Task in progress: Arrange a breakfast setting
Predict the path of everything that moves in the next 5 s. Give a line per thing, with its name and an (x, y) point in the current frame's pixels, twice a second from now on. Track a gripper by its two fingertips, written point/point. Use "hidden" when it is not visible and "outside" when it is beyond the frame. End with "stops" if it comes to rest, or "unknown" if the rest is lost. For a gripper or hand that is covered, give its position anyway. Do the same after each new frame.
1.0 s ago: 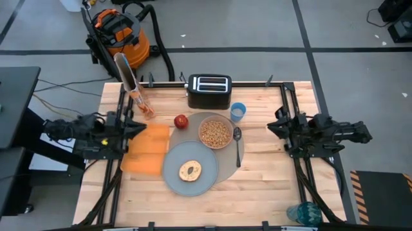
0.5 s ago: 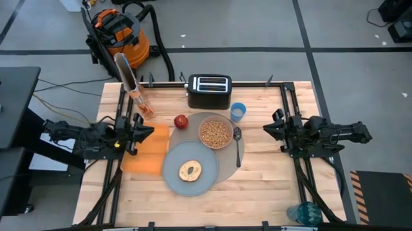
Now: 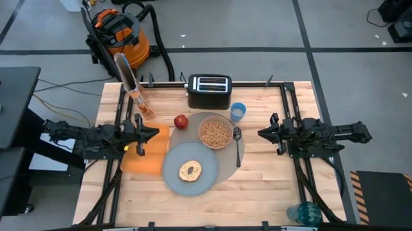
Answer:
robot's left gripper: (160, 130)/(160, 132) (160, 130)/(160, 132) (159, 129)/(159, 131) (159, 129)/(159, 131) (160, 146)/(159, 148) (158, 149)/(158, 151) (157, 149)/(157, 151) (158, 149)/(157, 151) (161, 138)/(161, 140) stops

